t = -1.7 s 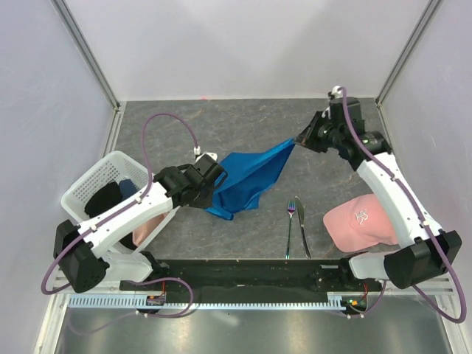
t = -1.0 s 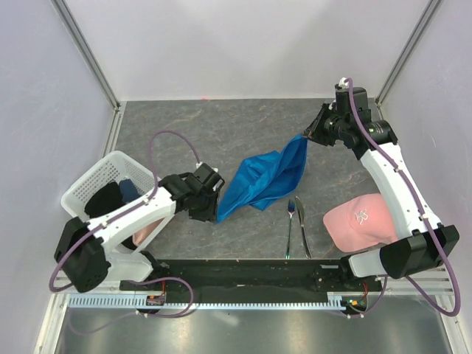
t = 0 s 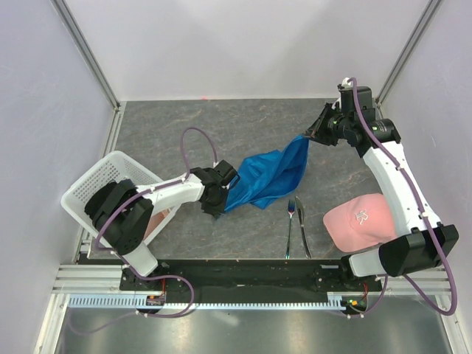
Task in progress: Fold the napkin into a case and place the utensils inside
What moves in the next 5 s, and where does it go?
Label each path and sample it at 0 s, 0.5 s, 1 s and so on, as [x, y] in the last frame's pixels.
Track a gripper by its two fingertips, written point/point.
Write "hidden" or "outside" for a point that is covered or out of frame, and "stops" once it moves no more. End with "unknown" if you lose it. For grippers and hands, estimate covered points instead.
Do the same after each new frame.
blue cloth napkin: [268, 177] [267, 178] [265, 179] [255, 171] [238, 156] [233, 152] [234, 153] [236, 156] [239, 160] stops
robot's left gripper: [218, 216]/[218, 216] [205, 146]/[205, 146] [151, 143]/[151, 143] [168, 126]/[168, 126] [165, 129]/[170, 127] [181, 145]/[191, 142] [211, 187]/[220, 186] [234, 204]/[242, 202] [227, 189]/[237, 187] [219, 197]/[229, 195] [214, 199]/[225, 197]
robot's right gripper: [305, 134]/[305, 134] [327, 97]/[327, 97] [387, 107]/[387, 107] [293, 81]/[293, 81] [264, 89]/[271, 96] [277, 122]/[284, 127] [289, 154]/[292, 155] [281, 158]/[293, 160] [255, 218]/[268, 222] [238, 220]/[250, 226] [233, 179]/[242, 186]

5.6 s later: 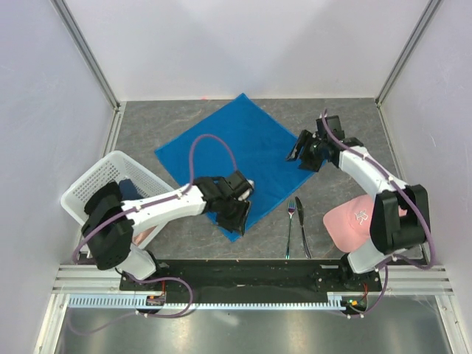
blue cloth napkin: [240, 161] [240, 161] [240, 161] [240, 162] [240, 163] [240, 163] [241, 159] [257, 148] [271, 139] [260, 151] [252, 139]
robot's left gripper: [233, 230]/[243, 232] [231, 235]/[240, 239] [231, 233]/[238, 237] [236, 237]/[236, 237] [240, 237]/[240, 237] [238, 236]/[238, 236] [234, 226]/[234, 226] [228, 171]/[228, 171] [171, 120]/[171, 120] [180, 93]/[180, 93] [188, 94]/[188, 94]
robot's right gripper: [286, 160]/[298, 167] [303, 161]/[315, 166] [308, 163]/[319, 168] [316, 157]/[328, 164] [322, 158]/[330, 162] [322, 158]/[330, 162] [321, 154]/[321, 154] [331, 116]/[331, 116] [382, 73]/[382, 73] [340, 69]/[340, 69] [308, 76]/[308, 76]

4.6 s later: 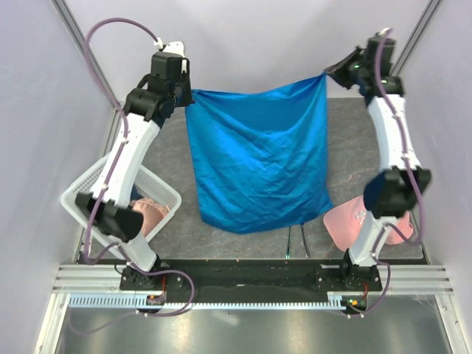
blue cloth napkin: [260, 157] [249, 133] [250, 137] [251, 140] [250, 142] [249, 144] [248, 145] [247, 146] [246, 147] [246, 148] [250, 159]
robot's left gripper: [186, 94]/[186, 94] [191, 96]/[191, 96] [195, 122]/[195, 122] [196, 145]/[196, 145] [193, 155]/[193, 155] [193, 162]/[193, 162] [188, 158]/[188, 158] [189, 168]/[189, 168] [187, 165]/[196, 163] [200, 163]/[201, 163] [198, 182]/[199, 181]
robot's right gripper: [327, 71]/[327, 71] [305, 77]/[305, 77] [305, 100]/[305, 100] [313, 128]/[313, 128] [312, 138]/[312, 138] [307, 144]/[307, 144] [310, 140]/[310, 140] [308, 148]/[308, 148] [306, 141]/[314, 148] [288, 139]/[291, 141] [302, 162]/[304, 163]

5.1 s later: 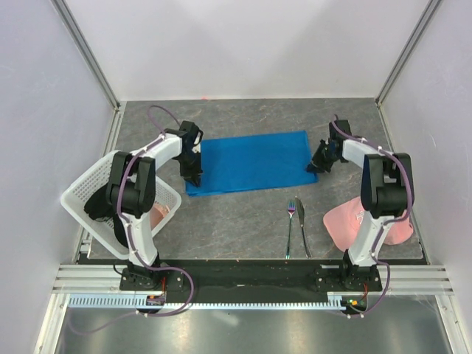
blue cloth napkin: [251, 163] [253, 165] [254, 165] [254, 165] [254, 165] [256, 165] [266, 166] [256, 168] [249, 170] stops
robot's left gripper: [198, 185]/[200, 185] [199, 185]/[201, 185] [197, 189]/[200, 189] [201, 181]/[203, 180] [202, 177]/[205, 176] [205, 176]/[207, 176] [220, 184]/[222, 184] [222, 181]/[223, 180] [215, 188]/[216, 188] stops
robot's right gripper: [307, 169]/[308, 170] [308, 155]/[317, 160] [301, 154]/[314, 155] [301, 159]/[316, 159] [303, 159]/[309, 159] [306, 159]/[306, 159] [317, 155]/[317, 155] [298, 154]/[298, 154] [265, 151]/[265, 151] [245, 157]/[245, 157] [240, 163]/[240, 163]

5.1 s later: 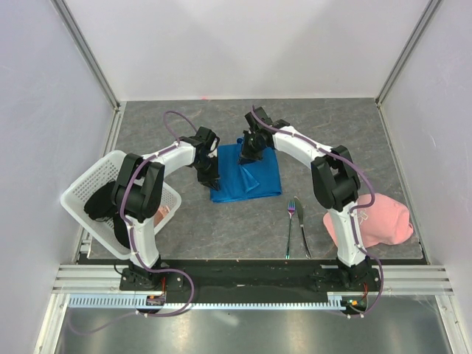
robot's left gripper: [218, 189]/[219, 189] [218, 189]/[219, 189] [218, 189]/[219, 189] [218, 189]/[219, 189] [218, 189]/[219, 189] [207, 184]/[213, 182] [212, 179]/[214, 178] [213, 187]/[214, 187] [216, 189]/[216, 189] [192, 180]/[194, 179] [220, 183]/[221, 182]
robot's right gripper: [239, 163]/[239, 163] [235, 164]/[235, 164] [233, 168]/[233, 168] [231, 166]/[231, 166] [229, 169]/[229, 169] [219, 163]/[230, 167] [246, 158]/[249, 160] [240, 177]/[240, 177] [235, 187]/[235, 187] [215, 186]/[215, 186] [257, 183]/[257, 183]

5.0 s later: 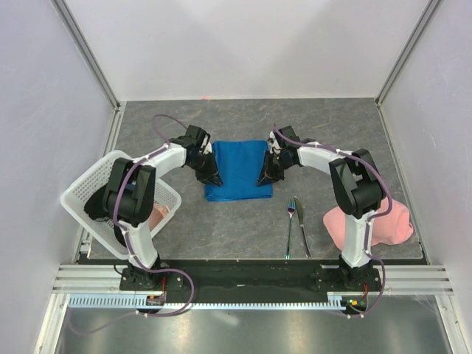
blue cloth napkin: [238, 170] [239, 178] [239, 180] [239, 180] [239, 179] [244, 175] [249, 173] stops
robot's left gripper: [220, 184]/[222, 184] [226, 205]/[231, 204] [201, 167]/[208, 163] [198, 164]/[206, 162] [197, 171]/[200, 171] [201, 183]/[206, 181] [207, 174]/[214, 172] [211, 180]/[217, 178] [212, 185]/[218, 183] stops
robot's right gripper: [257, 184]/[257, 184] [273, 181]/[273, 181] [261, 176]/[266, 178] [251, 183]/[259, 184] [251, 182]/[257, 183] [268, 165]/[272, 166] [271, 178]/[282, 182] [271, 199]/[276, 202] [269, 197]/[273, 200] [271, 198]/[276, 201] [269, 193]/[274, 197]

